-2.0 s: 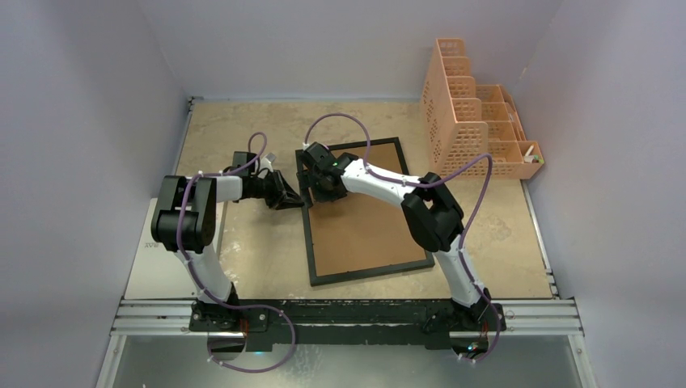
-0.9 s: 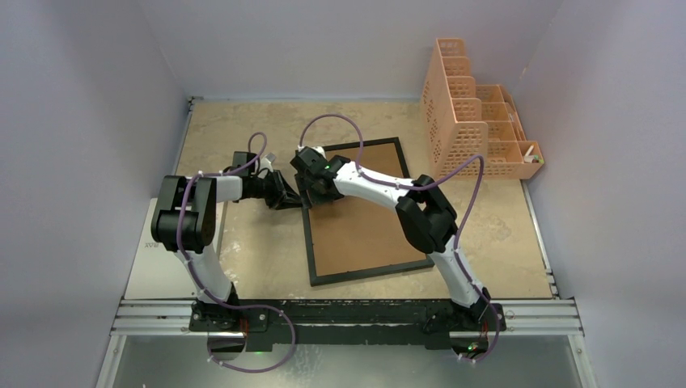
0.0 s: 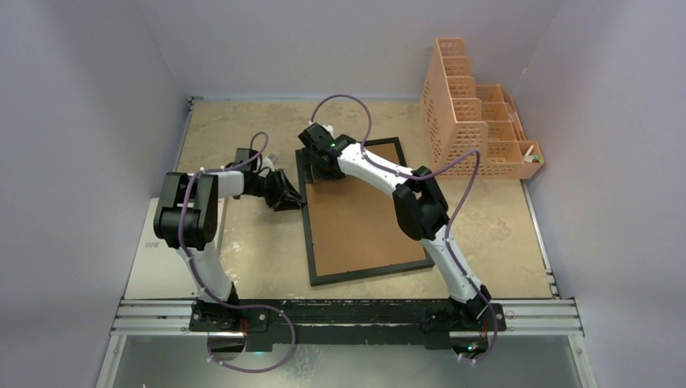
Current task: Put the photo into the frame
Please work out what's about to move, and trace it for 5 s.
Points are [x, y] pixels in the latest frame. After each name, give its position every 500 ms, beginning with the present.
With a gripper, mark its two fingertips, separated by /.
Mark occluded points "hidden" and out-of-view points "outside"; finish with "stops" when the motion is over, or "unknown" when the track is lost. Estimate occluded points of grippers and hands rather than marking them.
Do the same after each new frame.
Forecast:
robot's right gripper: [312, 182]/[332, 179] [309, 170]/[328, 167] [306, 164]/[325, 162] [306, 165]/[325, 162] [307, 165]/[326, 163] [307, 166]/[324, 163] [310, 170]/[324, 167] [305, 170]/[321, 166] [306, 172]/[322, 167] [307, 173]/[319, 170] [309, 175]/[312, 174]

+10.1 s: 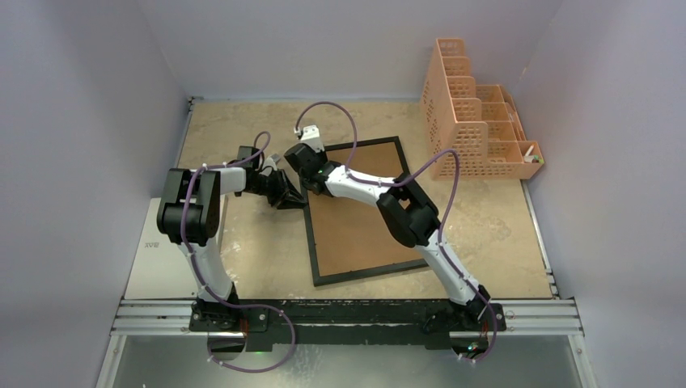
black picture frame with brown backing: [360, 206] [360, 206] [360, 206] [360, 206] [352, 206] [331, 203] [324, 203] stops
robot's left gripper: [303, 206]/[306, 203] [300, 208]/[307, 202] [297, 206]/[306, 199] [295, 206]/[304, 199] [294, 197]/[303, 191] [289, 172]/[297, 169] [284, 169]/[295, 165] [247, 171]/[263, 163] [241, 229]/[246, 225] [244, 232]/[245, 231] [243, 233]/[244, 232]
robot's right gripper: [326, 169]/[326, 169] [335, 172]/[336, 172] [397, 186]/[421, 186] [428, 206]/[446, 206] [413, 215]/[429, 213] [379, 237]/[392, 234] [366, 239]/[380, 236] [305, 210]/[314, 205] [266, 239]/[266, 239] [262, 246]/[262, 246] [260, 243]/[260, 243]

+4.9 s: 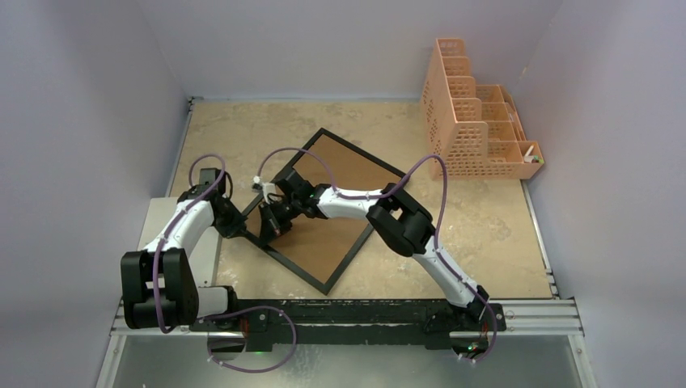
robot's left gripper: [243, 233]/[244, 232] [243, 234]/[244, 232] [243, 233]/[244, 232] [243, 233]/[244, 232] [243, 233]/[244, 232] [243, 233]/[244, 232] [243, 234]/[244, 232] [243, 234]/[244, 232] [244, 233]/[246, 232] [254, 224]/[263, 216] [257, 242]/[268, 232]
robot's right gripper: [260, 244]/[260, 244] [264, 235]/[264, 235] [260, 235]/[260, 235] [259, 241]/[259, 241] [260, 238]/[260, 238] [262, 237]/[262, 237] [263, 237]/[263, 237] [266, 234]/[266, 234] [273, 220]/[273, 220] [292, 240]/[292, 240] [289, 266]/[289, 266]

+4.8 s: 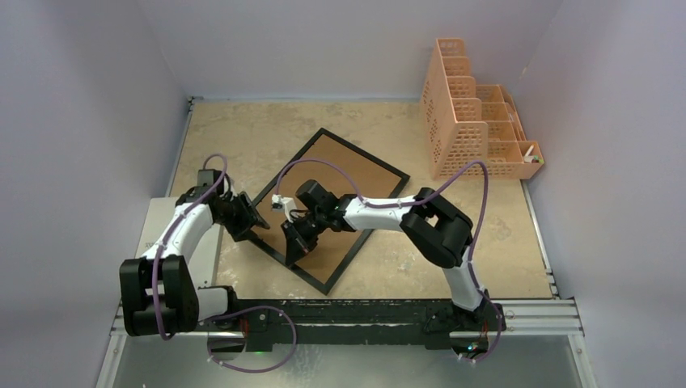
black picture frame with brown backing: [323, 204] [323, 204] [323, 204] [323, 204] [323, 204] [323, 204] [324, 203] [331, 197] [339, 185] stops
robot's left gripper: [257, 234]/[268, 225] [256, 246]/[264, 239] [256, 246]/[263, 241] [256, 246]/[263, 241] [256, 246]/[263, 241] [254, 246]/[265, 236] [255, 242]/[268, 231] [259, 235]/[271, 224] [264, 198]/[274, 190] [256, 186]/[271, 177] [260, 211]/[276, 200]
robot's right gripper: [287, 262]/[287, 262] [289, 267]/[289, 267] [294, 261]/[294, 261] [295, 260]/[295, 260] [301, 252]/[301, 252] [321, 195]/[329, 193] [377, 142]/[390, 143] [384, 153]/[395, 154] [377, 185]/[384, 184] [372, 136]/[390, 138] [392, 141]/[409, 141]

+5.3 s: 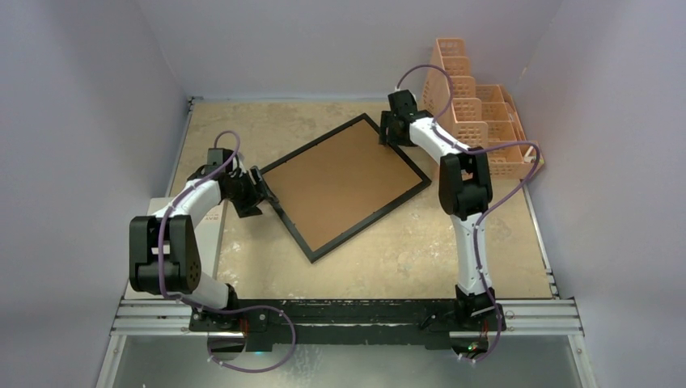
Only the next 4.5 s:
black picture frame with brown backing: [341, 181] [337, 186] [332, 197] [327, 198] [331, 201] [339, 211] stops
robot's left gripper: [262, 211]/[277, 200] [266, 216]/[281, 205] [260, 200]/[275, 190] [275, 164]/[289, 158] [293, 155]/[306, 151] [260, 150]/[277, 142] [253, 223]/[263, 216] [263, 225]/[269, 221] stops
robot's right gripper: [385, 143]/[405, 144] [379, 152]/[398, 153] [381, 187]/[399, 188] [375, 228]/[392, 228] [371, 249]/[389, 250] [353, 205]/[368, 204] [287, 219]/[289, 218] [275, 231]/[276, 231] [279, 224]/[279, 224] [279, 223]/[279, 223]

